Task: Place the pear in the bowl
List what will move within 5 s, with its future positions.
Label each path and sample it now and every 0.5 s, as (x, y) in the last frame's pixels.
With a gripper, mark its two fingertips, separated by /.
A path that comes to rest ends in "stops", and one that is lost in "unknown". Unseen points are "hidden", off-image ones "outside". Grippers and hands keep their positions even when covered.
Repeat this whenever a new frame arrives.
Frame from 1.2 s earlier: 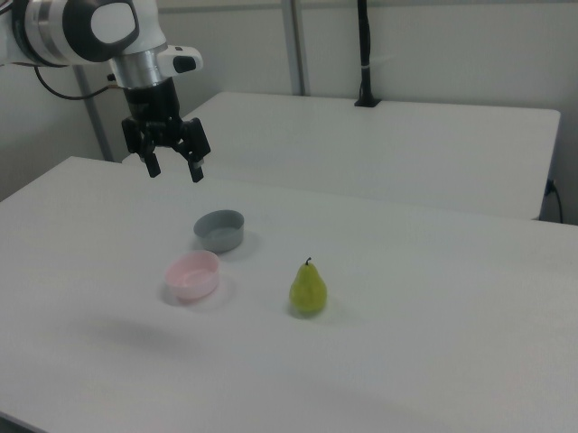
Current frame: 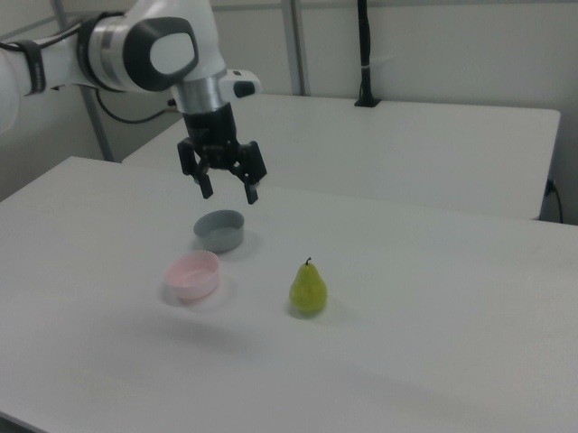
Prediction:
green pear: (308, 290) (308, 290) (308, 290) (307, 290) (304, 276) (292, 242) (245, 232) (198, 222) (169, 222) (179, 244) (188, 266)
gripper: (254, 200)/(213, 196) (293, 238)/(250, 235) (319, 283)/(277, 280) (327, 291)/(287, 288) (325, 289)/(293, 287) (316, 241)/(283, 239) (280, 208)/(248, 205) (206, 202)/(177, 201) (188, 231)/(159, 230) (196, 257)/(169, 256) (204, 268)/(176, 265)

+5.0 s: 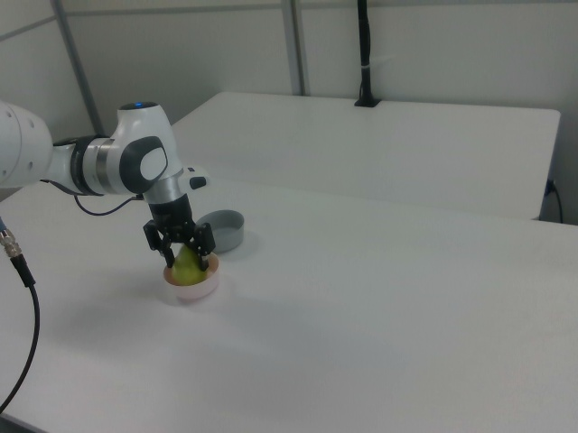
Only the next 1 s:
gripper: (205, 268)/(175, 265) (209, 255)/(174, 252) (207, 209)/(172, 205)

